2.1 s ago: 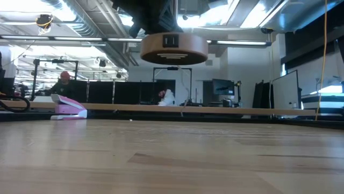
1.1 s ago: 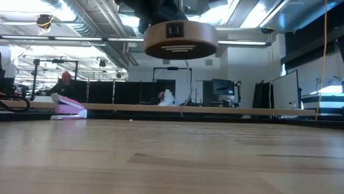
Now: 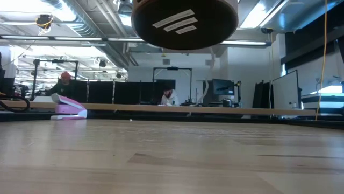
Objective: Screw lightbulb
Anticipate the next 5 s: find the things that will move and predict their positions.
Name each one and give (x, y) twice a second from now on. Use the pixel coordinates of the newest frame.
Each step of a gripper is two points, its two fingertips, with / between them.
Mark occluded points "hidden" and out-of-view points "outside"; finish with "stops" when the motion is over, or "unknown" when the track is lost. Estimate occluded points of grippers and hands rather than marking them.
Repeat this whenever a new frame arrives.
lamp with round wooden base: (185, 14) (185, 19) (178, 33) (174, 41) (175, 38) (177, 36) (187, 22) (196, 9) (193, 11) (190, 12) (182, 23)
robot's left gripper: outside (195, 2)/(195, 0) (187, 34)/(187, 33) (181, 41)/(183, 41) (182, 40)/(183, 39) (183, 39)/(184, 38) (194, 30)/(194, 29) outside outside outside (193, 17)/(194, 15)

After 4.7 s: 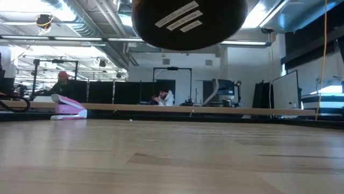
lamp with round wooden base: (189, 13) (177, 30) (170, 34) (167, 32) (176, 22) (186, 15) (186, 14) (185, 19) (181, 31) (172, 39) (171, 40)
robot's left gripper: outside (185, 32)/(186, 31) (176, 31)/(177, 30) (175, 33)/(176, 33) (181, 26)/(182, 25) outside outside outside (189, 34)/(190, 33) (179, 39)/(180, 38) (178, 40)/(179, 39)

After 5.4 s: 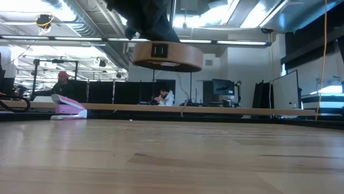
lamp with round wooden base: (170, 39) (188, 52) (196, 89) stops
white lightbulb: hidden hidden (205, 0) (200, 0) (195, 1) (194, 1) (194, 1) (196, 1) (198, 0) stops
robot's left gripper: (178, 43)/(179, 43) (193, 64)/(194, 64) (201, 102)/(203, 103) (196, 103)/(202, 104) (162, 60)/(166, 54) (159, 41)/(162, 30) (151, 10)/outside (155, 5)/outside (179, 14)/outside (192, 11)/outside (205, 6)/outside
robot's right gripper: outside outside/(226, 0) (241, 21)/(230, 36) (241, 23)/(230, 37) (243, 43)/(232, 54) (227, 82)/(217, 86) (198, 94)/(192, 95) (187, 106)/(186, 105) stops

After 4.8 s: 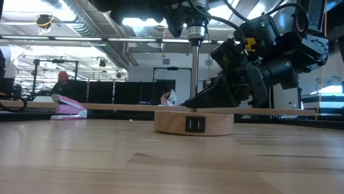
white lightbulb: (198, 0) (200, 0) (199, 1) (183, 3) (186, 3) (189, 3) (190, 3) (191, 2) (191, 2) (190, 2) (196, 2)
robot's left gripper: (202, 11)/outside (206, 9)/(203, 0) (199, 23)/(204, 17) (182, 23)/(190, 17) (181, 21)/(193, 10) (173, 24)/(178, 14) (177, 26)/(173, 16) (188, 27)/(181, 17) (194, 25)/(185, 13) (199, 16)/(188, 1) (202, 15)/(197, 7)

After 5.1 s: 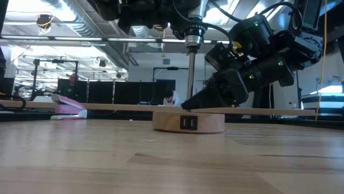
white lightbulb: (198, 2) (195, 3) (192, 3) (191, 4) (191, 4) (191, 4) (191, 4) (191, 4) (191, 4) (199, 3) (196, 4)
robot's left gripper: (204, 16)/(200, 8) (203, 31)/(208, 26) (186, 26)/(196, 20) (187, 19)/(200, 9) (164, 23)/(170, 12) (176, 14)/outside (182, 31)/(176, 19) (193, 23)/(185, 12) (199, 20)/(190, 7) (205, 23)/(203, 16) (191, 32)/(197, 27)

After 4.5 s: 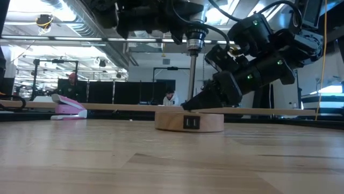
white lightbulb: (199, 3) (196, 4) (193, 4) stops
robot's left gripper: (205, 23)/(203, 16) (191, 32)/(197, 27) (188, 33)/(200, 24) (185, 22)/(196, 11) (168, 20)/(172, 8) (171, 34)/(173, 23) (169, 38)/(173, 28) (167, 41)/(173, 30) (167, 42)/(174, 27) (171, 43)/(174, 27) (182, 35)/(174, 13)

